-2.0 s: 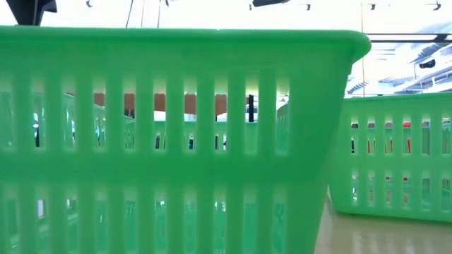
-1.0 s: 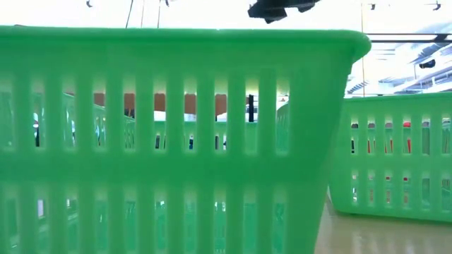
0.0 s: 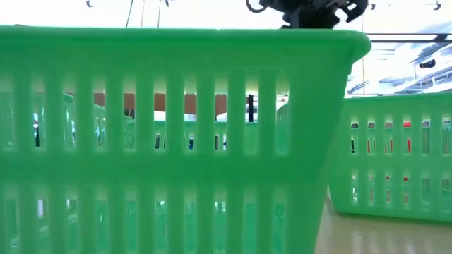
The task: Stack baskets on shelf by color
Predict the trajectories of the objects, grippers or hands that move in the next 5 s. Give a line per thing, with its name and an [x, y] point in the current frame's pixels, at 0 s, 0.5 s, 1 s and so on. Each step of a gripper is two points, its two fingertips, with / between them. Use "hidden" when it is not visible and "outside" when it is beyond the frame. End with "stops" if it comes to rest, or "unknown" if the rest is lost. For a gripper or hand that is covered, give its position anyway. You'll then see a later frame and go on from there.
red slotted basket: [410, 166] [410, 166] [410, 166] [410, 166] [410, 166] [410, 166] [410, 166] [410, 166] [390, 142] [342, 81] [294, 21]
right gripper: [294, 44]/[299, 42] [331, 59]/[338, 57] [386, 82]/[390, 80] [449, 113]/[451, 110] outside outside outside outside outside outside outside

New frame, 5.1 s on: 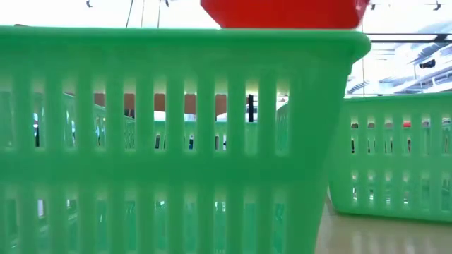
red slotted basket: [284, 8] hidden hidden hidden hidden hidden hidden hidden hidden [182, 2] [116, 7]

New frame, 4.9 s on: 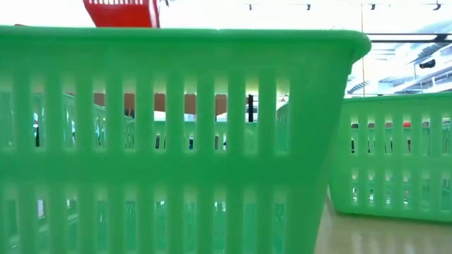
red slotted basket: [121, 7] [95, 6] [72, 13] [79, 8] [78, 8] [71, 14] [67, 14] [70, 15] hidden [59, 50] [59, 50]
left gripper: outside outside [80, 8]/[78, 8] [85, 4]/[83, 5] [83, 6]/[81, 6] [81, 3]/[79, 4] [79, 6]/[77, 7] [82, 9]/[80, 10] [66, 31]/[69, 30] [57, 41]/[62, 40] [59, 37]/[63, 37]
right gripper: outside [299, 2]/[302, 2] [301, 3]/[304, 2] [302, 3]/[305, 3] [304, 4]/[307, 3] [306, 4]/[309, 4] [307, 4]/[310, 4] stops

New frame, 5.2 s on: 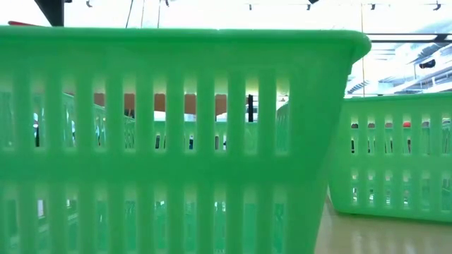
green slotted basket: [168, 145] [168, 145] [168, 145] [172, 145] [190, 144] [209, 144] [232, 143] [274, 142] [305, 141] stops
orange slotted basket: hidden hidden hidden hidden hidden hidden [56, 154] [104, 153] [140, 152] stops
left gripper: [59, 37]/[63, 37] outside outside outside outside outside [17, 101]/[28, 98] [14, 97]/[24, 94] outside outside outside
right gripper: [310, 3]/[313, 2] [302, 17]/[305, 16] [270, 3]/[272, 1] [231, 8]/[230, 4] [233, 5]/[234, 3] [236, 3]/[238, 2] [235, 4]/[238, 4] [220, 21]/[222, 20] [196, 33]/[198, 30] [171, 36]/[171, 31] [144, 61]/[155, 57]

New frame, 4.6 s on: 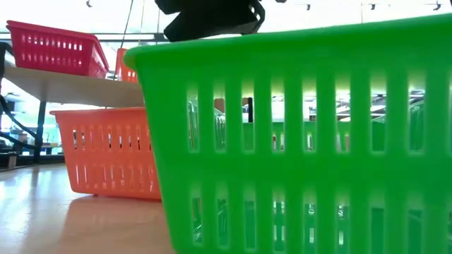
green slotted basket: [305, 141] [305, 141] [338, 141] [364, 141] stops
orange slotted basket: [140, 152] [140, 152] [145, 153] [146, 152] [141, 130] [172, 45] [187, 10] [176, 3] [163, 12] [162, 29] [161, 42]
right gripper: [167, 37]/[167, 32] [138, 67]/[152, 64] [133, 121]/[148, 111] [136, 164]/[149, 152] [169, 144]/[172, 140] [199, 53]/[201, 51] [209, 6]/[210, 5] outside [175, 7]/[177, 6] [171, 31]/[173, 29] [169, 37]/[172, 36]

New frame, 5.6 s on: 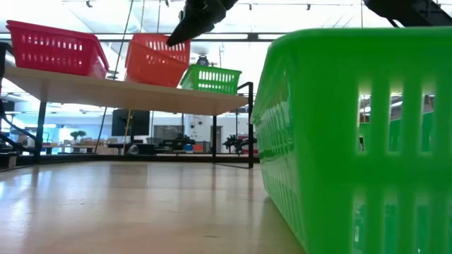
orange slotted basket: [159, 56] [157, 56] [156, 51] [162, 62] [163, 66] [160, 64] [156, 61] [152, 60] stops
right gripper: [168, 44]/[170, 43] [165, 41]/[167, 40] [160, 36]/[162, 35] [164, 39]/[166, 38] [163, 44]/[165, 43] [158, 51]/[161, 50] [153, 53]/[155, 52] [147, 47]/[150, 46] [154, 42]/[157, 41] [193, 42]/[196, 40] [272, 62]/[279, 60]

